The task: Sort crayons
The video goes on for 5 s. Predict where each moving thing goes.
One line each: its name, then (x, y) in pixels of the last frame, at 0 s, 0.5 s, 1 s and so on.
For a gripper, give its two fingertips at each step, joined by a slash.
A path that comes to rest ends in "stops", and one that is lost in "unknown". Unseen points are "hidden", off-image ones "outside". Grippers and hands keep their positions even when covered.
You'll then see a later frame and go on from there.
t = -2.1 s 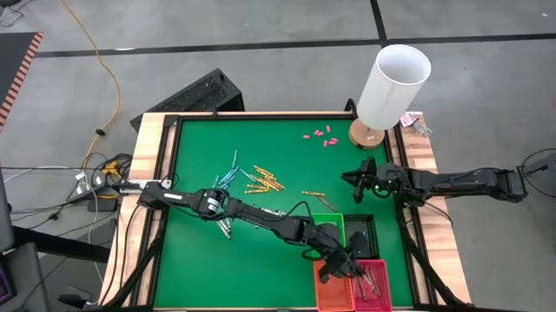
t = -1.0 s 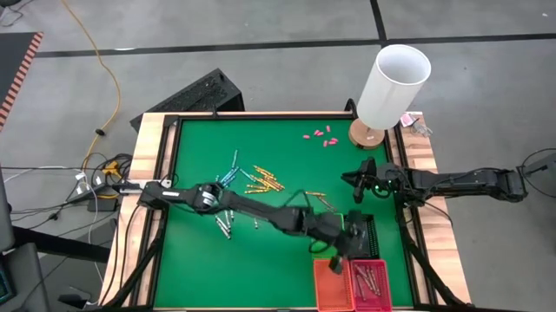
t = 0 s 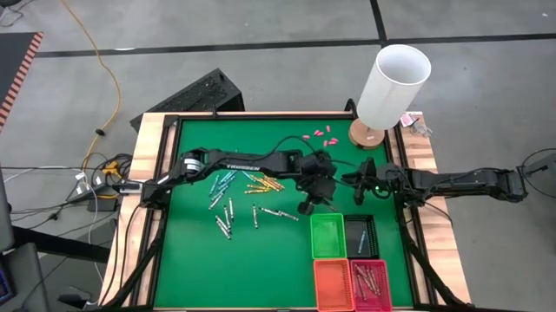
brown crayon: (327, 204) (327, 204) (327, 204) (327, 204) (326, 203) (326, 198) (327, 192) (330, 195) (336, 213) (332, 208) (332, 208)
robot's left gripper: (334, 200)/(332, 203) (330, 200)/(327, 206) (330, 201)/(326, 209) (326, 198)/(322, 206) (319, 200)/(318, 202) (318, 196)/(318, 196) (323, 188)/(323, 188) (327, 193)/(327, 193) (337, 214)/(337, 214) (329, 196)/(329, 196) (326, 191)/(326, 192)

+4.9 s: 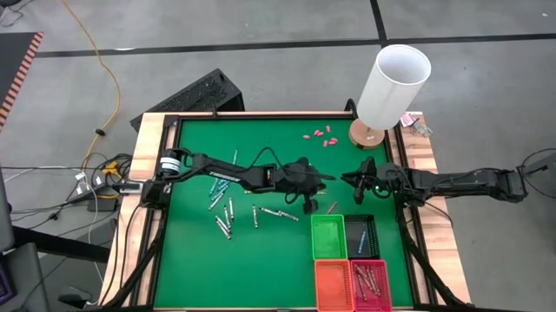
brown crayon: (332, 208) (332, 208) (332, 208) (332, 208) (332, 208) (331, 208) (322, 206) (306, 206) (298, 208) (298, 208) hidden
robot's left gripper: (326, 188)/(326, 188) (327, 196)/(327, 201) (324, 194)/(323, 197) (301, 186)/(301, 186) (288, 183)/(288, 183) (287, 184)/(287, 184) (288, 184)/(288, 184) (285, 185)/(285, 185) (290, 193)/(290, 193) (301, 200)/(301, 202) (306, 212)/(300, 218)
robot's right gripper: (341, 178)/(343, 175) (341, 177)/(343, 175) (342, 186)/(343, 183) (339, 186)/(339, 185) (334, 193)/(334, 193) (338, 204)/(338, 204) (325, 197)/(325, 197) (313, 189)/(313, 189) (316, 178)/(316, 178) (342, 156)/(342, 156) (348, 163)/(348, 163)

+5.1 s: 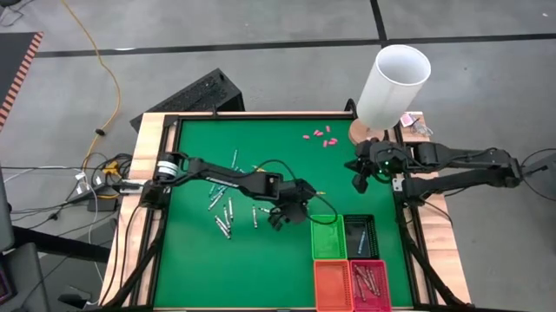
brown crayon: hidden (298, 208) (302, 207) (309, 205) (315, 203) (315, 203) hidden (302, 211) (300, 213) stops
robot's left gripper: (305, 211)/(299, 217) (305, 203)/(299, 208) (305, 206)/(298, 210) (304, 205)/(297, 209) (299, 199)/(297, 203) (285, 205)/(283, 209) (281, 210)/(279, 213) (283, 210)/(280, 214) (294, 201)/(291, 207) (301, 201)/(296, 208) (299, 205)/(294, 212)
robot's right gripper: (347, 164)/(347, 164) (348, 165)/(348, 165) (348, 165)/(348, 165) (348, 165)/(348, 165) (337, 180)/(337, 180) (325, 197)/(325, 197) (314, 204)/(314, 204) (305, 193)/(305, 193) (333, 174)/(333, 174) (339, 179)/(339, 179) (339, 180)/(339, 180)

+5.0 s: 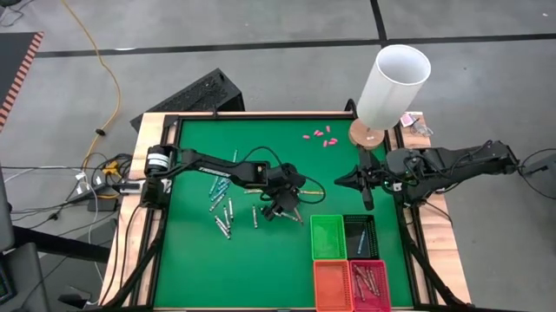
brown crayon: (298, 215) (298, 215) (299, 213) (300, 211) hidden hidden (347, 250) (354, 261) (362, 271) (368, 279) (370, 281)
robot's left gripper: (300, 205)/(294, 212) (301, 209)/(295, 215) (295, 211)/(294, 212) (302, 201)/(302, 202) (298, 201)/(298, 201) (324, 225)/(324, 225) (352, 247)/(351, 247) (363, 261)/(363, 261) (362, 277)/(362, 277) (368, 284)/(368, 284) (368, 280)/(367, 281)
robot's right gripper: (339, 180)/(339, 180) (339, 182)/(339, 182) (338, 182)/(338, 182) (338, 177)/(338, 177) (352, 158)/(352, 158) (363, 156)/(363, 156) stops

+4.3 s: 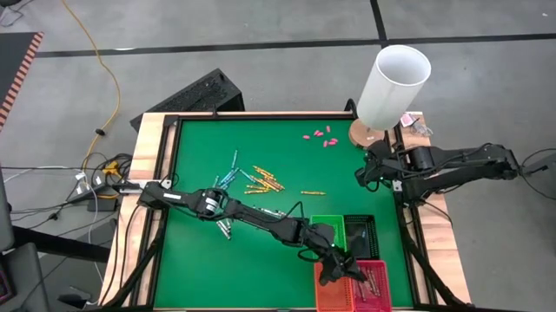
orange-yellow crayon: (275, 182) (275, 182) (275, 182) (275, 182) (275, 182) (275, 182) (275, 182) (275, 182) (278, 178) (283, 171) (290, 164)
orange-yellow crayon: (270, 184) (270, 184) (270, 184) (270, 184) (270, 184) (270, 184) (270, 184) (270, 184) (273, 181) (279, 175) (285, 170)
yellow crayon: (258, 186) (258, 186) (258, 186) (258, 186) (258, 186) (258, 186) hidden hidden hidden (248, 197) (248, 197)
yellow crayon: (256, 192) (256, 192) (256, 192) (256, 192) (256, 192) (256, 192) (256, 192) (256, 192) (254, 195) (251, 201) (250, 202)
robot's left gripper: (366, 282)/(366, 282) (368, 280)/(368, 280) (369, 279)/(366, 282) (377, 263)/(374, 268) (327, 201)/(327, 202) (275, 178)/(275, 178) (272, 184)/(272, 184) (270, 183)/(270, 183) (269, 180)/(269, 180) (270, 183)/(270, 183) (282, 162)/(282, 162)

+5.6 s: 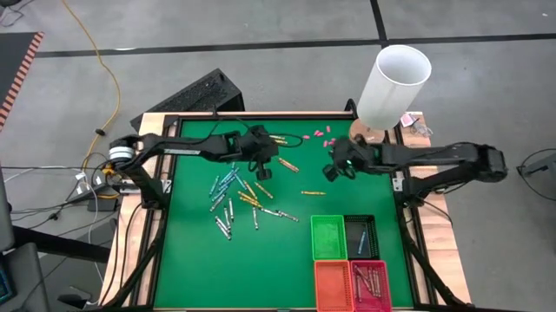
yellow crayon: (275, 137) (275, 129) hidden hidden (275, 128) (275, 127) (276, 125) (276, 125) (276, 125) (276, 125) (275, 129)
robot's left gripper: (274, 152)/(274, 152) (267, 147)/(267, 147) (260, 156)/(260, 156) (260, 162)/(260, 162) (260, 162)/(260, 162) (260, 161)/(260, 161) (260, 142)/(260, 142) (269, 133)/(269, 133) (277, 119)/(277, 119) (276, 118)/(276, 118) (273, 122)/(273, 122)
robot's right gripper: (331, 151)/(331, 151) (293, 138)/(293, 138) (279, 129)/(279, 129) (282, 119)/(282, 119) (285, 121)/(285, 121) (285, 127)/(285, 127) (293, 121)/(293, 121) (346, 109)/(346, 109) (365, 124)/(365, 124) (360, 131)/(360, 131) (361, 131)/(361, 131)

